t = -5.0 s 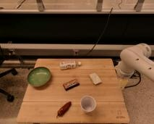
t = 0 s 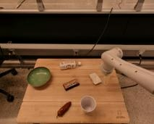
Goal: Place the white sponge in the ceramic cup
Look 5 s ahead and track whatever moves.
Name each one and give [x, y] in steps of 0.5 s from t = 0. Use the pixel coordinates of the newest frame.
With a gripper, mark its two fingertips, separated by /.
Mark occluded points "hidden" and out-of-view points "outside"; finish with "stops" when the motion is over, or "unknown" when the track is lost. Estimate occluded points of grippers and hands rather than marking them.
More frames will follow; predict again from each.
robot's right gripper: [104, 84]/[99, 71] [103, 84]/[98, 71] [103, 84]/[97, 71] [102, 85]/[96, 72] [101, 84]/[95, 71] [100, 84]/[94, 71] [100, 83]/[94, 71] [99, 83]/[93, 70] [99, 84]/[92, 72] [99, 84]/[93, 74] [97, 81]/[95, 77]

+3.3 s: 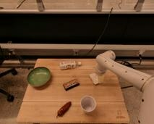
robot's right gripper: [99, 83]/[93, 70] [99, 84]/[93, 71] [99, 85]/[92, 73] [98, 82]/[94, 76] [98, 78]/[97, 77] [99, 82]/[95, 74] [101, 83]/[95, 72] [100, 82]/[95, 72] [100, 82]/[94, 71] [101, 82]/[94, 70] [99, 80]/[94, 72]

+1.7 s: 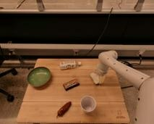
white sponge: [96, 78] [95, 78] [95, 78] [95, 77] [95, 77] [95, 76] stops
robot's right gripper: [97, 81]/[95, 77] [98, 80]/[95, 76] [100, 83]/[94, 72] [100, 82]/[95, 72] [100, 82]/[94, 71] [101, 83]/[94, 70] [100, 81]/[94, 71] [100, 81]/[94, 70] [102, 82]/[93, 68] [100, 83]/[91, 69] [98, 81]/[92, 73]

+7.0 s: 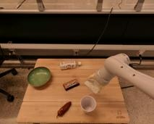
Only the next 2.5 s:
white sponge: [92, 87] [92, 95] [93, 101] [94, 103] [92, 104] [90, 104]
robot's right gripper: [94, 87]/[93, 86] [94, 94]/[93, 93] [96, 101]/[95, 100] [100, 105]/[91, 99] [103, 109]/[85, 97] [102, 107]/[84, 96]

